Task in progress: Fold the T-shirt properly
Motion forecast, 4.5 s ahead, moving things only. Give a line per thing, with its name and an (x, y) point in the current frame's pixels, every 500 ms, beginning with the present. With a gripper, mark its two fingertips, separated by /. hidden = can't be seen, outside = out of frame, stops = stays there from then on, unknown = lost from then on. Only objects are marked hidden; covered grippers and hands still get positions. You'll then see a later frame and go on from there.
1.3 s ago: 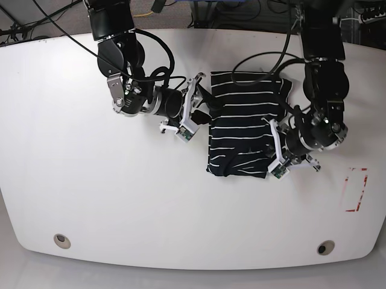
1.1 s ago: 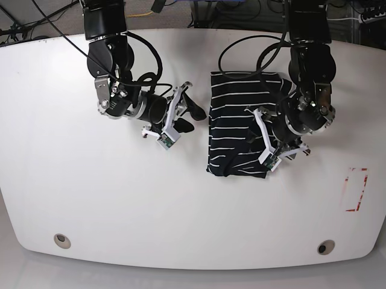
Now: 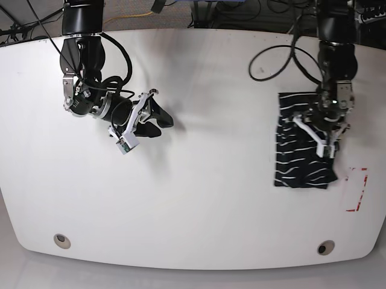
black-and-white striped T-shirt: (306, 140) (369, 128) (376, 107) hidden (379, 99) stops
robot's left gripper: (320, 144)/(302, 143) (380, 135)/(365, 132) outside/(382, 108) outside/(382, 136) (349, 151)/(328, 149) (296, 95)/(281, 92) (285, 24)/(269, 20) outside outside (271, 8)/(260, 7)
robot's right gripper: (170, 128)/(160, 136) (172, 124)/(161, 133) (167, 122)/(157, 131) (152, 122)/(141, 132) (115, 132)/(102, 139) (107, 87)/(94, 91) (114, 33)/(101, 36) outside outside outside

